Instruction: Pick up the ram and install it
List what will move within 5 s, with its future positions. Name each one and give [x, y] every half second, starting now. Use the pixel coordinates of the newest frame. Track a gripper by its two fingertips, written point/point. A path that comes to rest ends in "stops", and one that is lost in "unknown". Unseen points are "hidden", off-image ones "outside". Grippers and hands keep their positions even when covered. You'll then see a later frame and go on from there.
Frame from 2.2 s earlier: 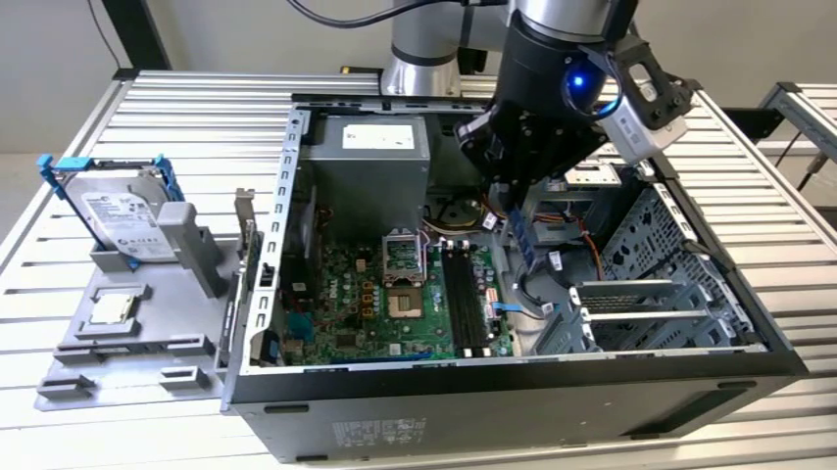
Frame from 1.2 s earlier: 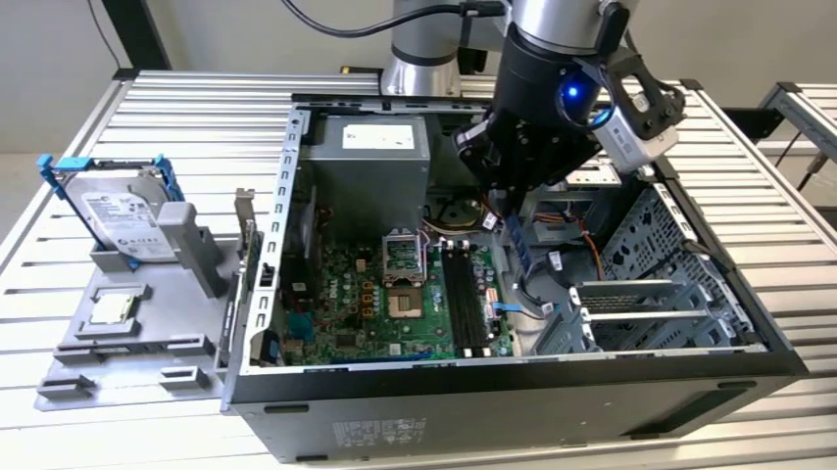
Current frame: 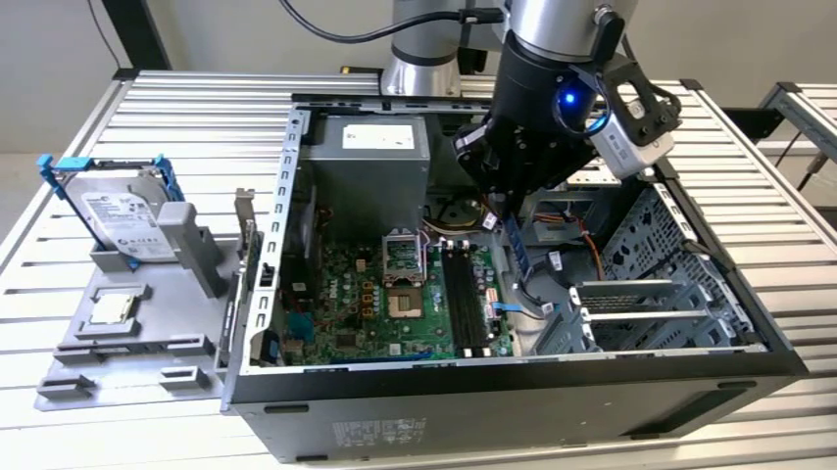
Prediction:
blue RAM stick: [513, 242] [513, 242] [512, 243] [511, 247] [508, 251] [504, 255] [501, 259] [498, 262] stops
black robot gripper: [502, 222]/[510, 221] [502, 222]/[510, 221] [502, 224]/[510, 223] [501, 228]/[509, 227] [499, 232]/[506, 231] [496, 236]/[504, 235] [494, 240]/[502, 239] [492, 242]/[500, 241] stops

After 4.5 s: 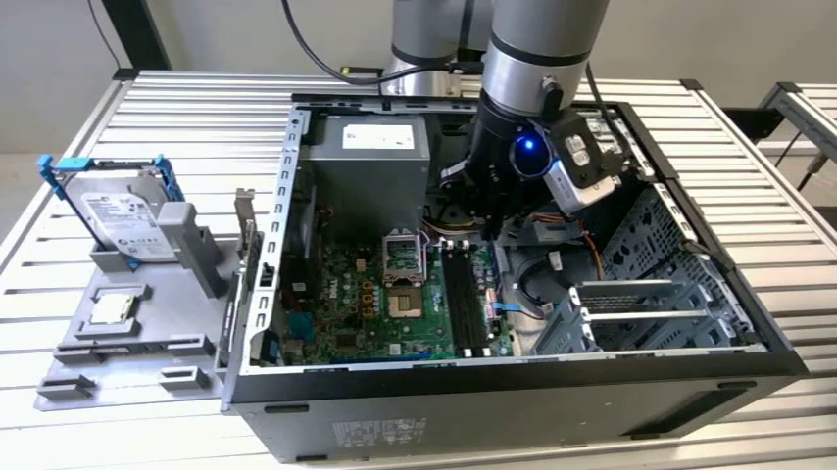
blue RAM stick: [494, 262] [494, 264] [491, 270] [487, 281] [484, 288] [483, 292] stops
black robot gripper: [488, 243]/[496, 242] [487, 245]/[495, 244] [485, 251]/[492, 250] [480, 262]/[488, 261] [478, 270]/[486, 269] [477, 274]/[485, 273] [476, 277]/[484, 276] stops

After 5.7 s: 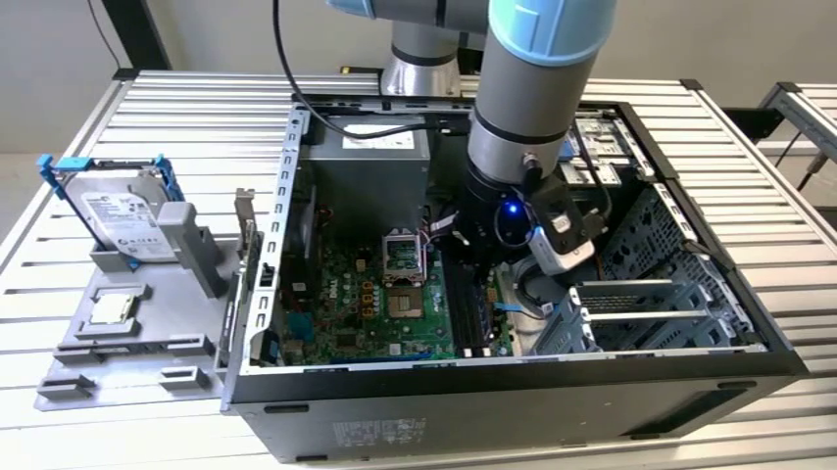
black robot gripper: [475, 285]/[483, 283] [473, 285]/[481, 283] [471, 285]/[479, 283] [471, 286]/[479, 285] [470, 287]/[479, 286] [469, 287]/[481, 286] [467, 287]/[483, 286] [465, 286]/[485, 284] [463, 281]/[489, 279] [462, 275]/[492, 273] [464, 267]/[494, 264]

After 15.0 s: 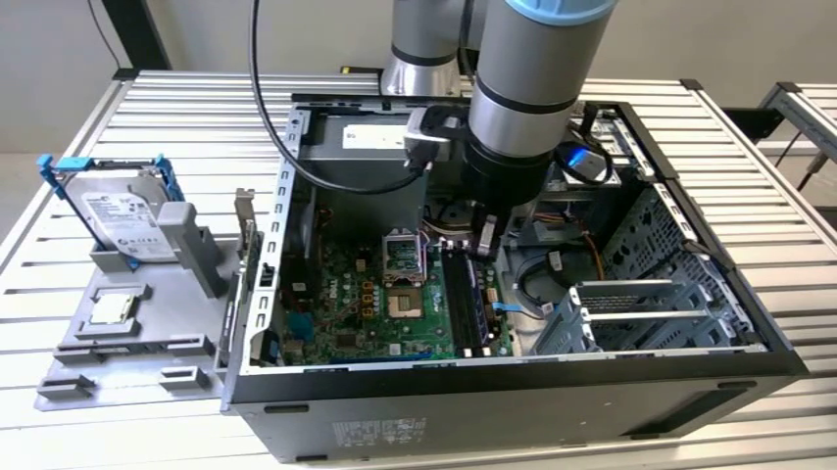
black robot gripper: [481, 268]/[483, 262] [481, 268]/[482, 262] [482, 268]/[481, 262] [483, 268]/[481, 262] [484, 268]/[481, 262] [486, 269]/[484, 264] [490, 272]/[487, 267] [492, 280]/[489, 275] [492, 285]/[489, 280] [489, 289]/[487, 284] [488, 292]/[485, 287]

